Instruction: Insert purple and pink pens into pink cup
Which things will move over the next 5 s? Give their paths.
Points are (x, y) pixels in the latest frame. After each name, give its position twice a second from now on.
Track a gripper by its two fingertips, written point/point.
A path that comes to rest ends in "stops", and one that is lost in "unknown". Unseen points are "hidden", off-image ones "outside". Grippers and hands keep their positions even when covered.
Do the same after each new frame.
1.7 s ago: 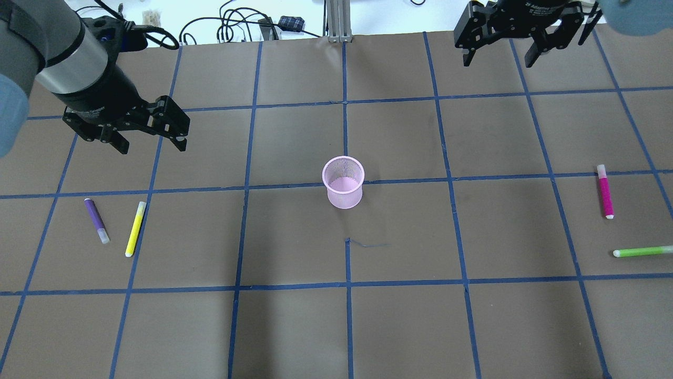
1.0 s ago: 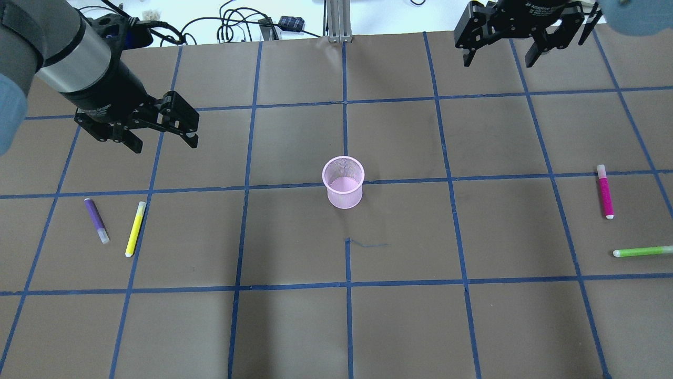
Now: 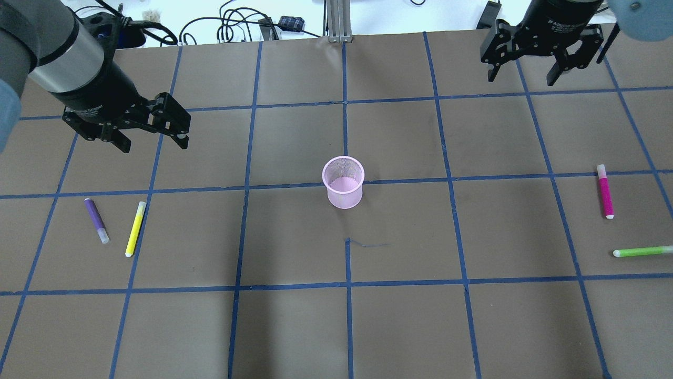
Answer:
pink pen: (606, 192) (606, 192) (606, 192) (606, 192) (606, 192) (606, 192) (609, 188) (616, 182) (624, 175) (566, 133) (481, 98)
robot's left gripper: (133, 148)/(185, 144) (116, 152)/(168, 145) (64, 167)/(115, 153) (20, 177)/(67, 159) (23, 190)/(66, 175) (42, 198)/(81, 183) (54, 204)/(91, 188) (62, 207)/(97, 191) (66, 210)/(101, 194) (70, 211)/(103, 196) (78, 211)/(101, 201)
robot's right gripper: (491, 78)/(545, 82) (498, 83)/(552, 86) (561, 124)/(610, 127) (594, 186)/(639, 187) (595, 207)/(638, 209) (595, 208)/(633, 210) (599, 209)/(627, 210) (609, 208)/(618, 208) (621, 193)/(629, 194) (569, 153)/(577, 153) (461, 104)/(469, 107)

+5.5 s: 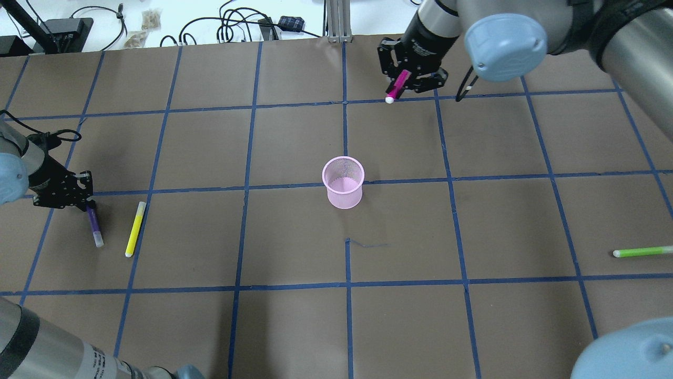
pink pen: (401, 83) (313, 121) (313, 156) (320, 166) (328, 170) (333, 175) (341, 180) stops
purple pen: (94, 223) (80, 212) (64, 177) (97, 145) (142, 117) (169, 109) (186, 105) (220, 102) (267, 106) (301, 122) (322, 135)
robot's left gripper: (87, 209)/(94, 206) (76, 198)/(82, 196) (54, 160)/(61, 158) (82, 111)/(91, 110) (133, 92)/(141, 90) (164, 83)/(171, 82) (175, 79)/(182, 77) (205, 74)/(212, 72) (257, 82)/(264, 79) (288, 96)/(295, 93) (313, 113)/(320, 110)
robot's right gripper: (345, 96)/(351, 102) (300, 120)/(305, 127) (299, 157)/(302, 164) (304, 171)/(308, 178) (314, 168)/(317, 175) (317, 171)/(320, 179) (322, 149)/(335, 179) (391, 127)/(413, 155) (447, 96)/(485, 117) (466, 69)/(517, 81) (463, 77)/(516, 89)

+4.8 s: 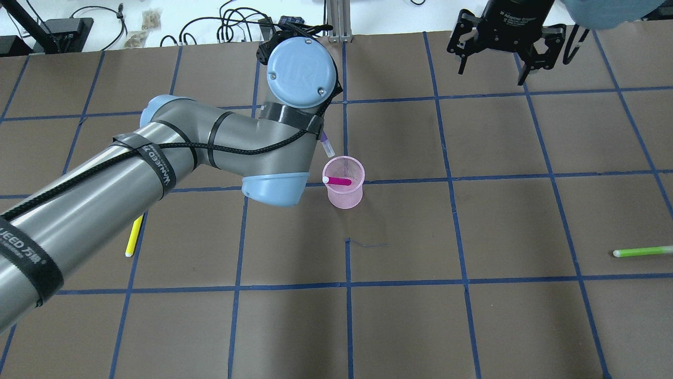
purple pen: (322, 135) hidden hidden hidden hidden hidden hidden hidden (344, 172) stops
robot's left gripper: (305, 108)/(311, 105) (321, 122)/(327, 119) (323, 138)/(330, 135) (326, 142)/(332, 139) (328, 145)/(334, 142) (329, 149)/(338, 145) (321, 149)/(351, 136) (292, 135)/(333, 121) (228, 110)/(274, 102) (183, 118)/(231, 114) (150, 126)/(200, 123)
robot's right gripper: (464, 72)/(517, 82) (465, 87)/(517, 99) (463, 98)/(514, 111) (465, 100)/(515, 113) (467, 100)/(517, 113) (473, 99)/(523, 112) (474, 99)/(524, 112) (474, 99)/(524, 112) (474, 99)/(524, 111) (470, 94)/(522, 102) (468, 93)/(525, 97)

